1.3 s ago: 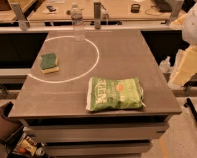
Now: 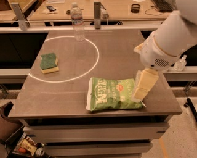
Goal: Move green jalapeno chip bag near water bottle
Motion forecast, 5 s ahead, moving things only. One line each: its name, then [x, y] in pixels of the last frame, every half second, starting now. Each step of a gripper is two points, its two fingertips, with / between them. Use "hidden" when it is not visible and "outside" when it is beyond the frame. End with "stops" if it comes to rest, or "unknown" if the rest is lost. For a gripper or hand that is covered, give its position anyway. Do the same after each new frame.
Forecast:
green jalapeno chip bag: [115, 94] [115, 94] [115, 94] [115, 92] [115, 90] [116, 90] stops
robot gripper with yellow fingers: [135, 100]/[135, 50] [126, 104]/[126, 61] [117, 108]/[118, 73] [115, 100]/[116, 80] [115, 96]/[115, 82] [115, 94]/[115, 83] [115, 93]/[115, 83] stops

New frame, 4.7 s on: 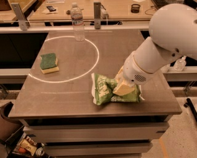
green jalapeno chip bag: [116, 89] [117, 89] [117, 89] [125, 69] [130, 47] [129, 31] [119, 22] [116, 23] [111, 23] [108, 22] [105, 24]
robot gripper with yellow fingers: [115, 93]/[115, 82] [115, 92]/[115, 82] [115, 91]/[115, 81] [122, 69]/[123, 60] [126, 48]/[127, 39] [125, 33]/[126, 25] [116, 24]/[118, 17] [113, 25]/[114, 18] [108, 25]/[110, 18] [105, 24]/[106, 18] [103, 26]/[104, 19]

